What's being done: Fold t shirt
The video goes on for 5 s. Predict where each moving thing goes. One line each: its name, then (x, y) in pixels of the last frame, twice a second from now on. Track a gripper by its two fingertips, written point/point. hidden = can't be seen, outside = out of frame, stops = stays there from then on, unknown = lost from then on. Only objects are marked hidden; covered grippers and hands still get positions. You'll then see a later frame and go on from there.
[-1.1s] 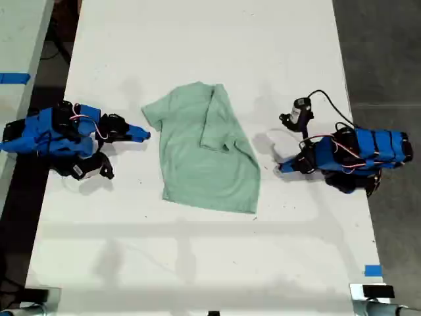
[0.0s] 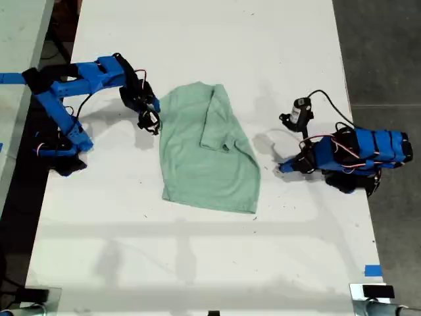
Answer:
robot's left gripper: (146, 113)/(156, 111) (145, 117)/(146, 117) (163, 81)/(163, 81) (211, 119)/(211, 119) (207, 141)/(216, 142) (175, 100)/(182, 99) (145, 134)/(145, 134) (143, 133)/(143, 133) (141, 159)/(144, 158) (139, 165)/(142, 164) (139, 165)/(142, 164)

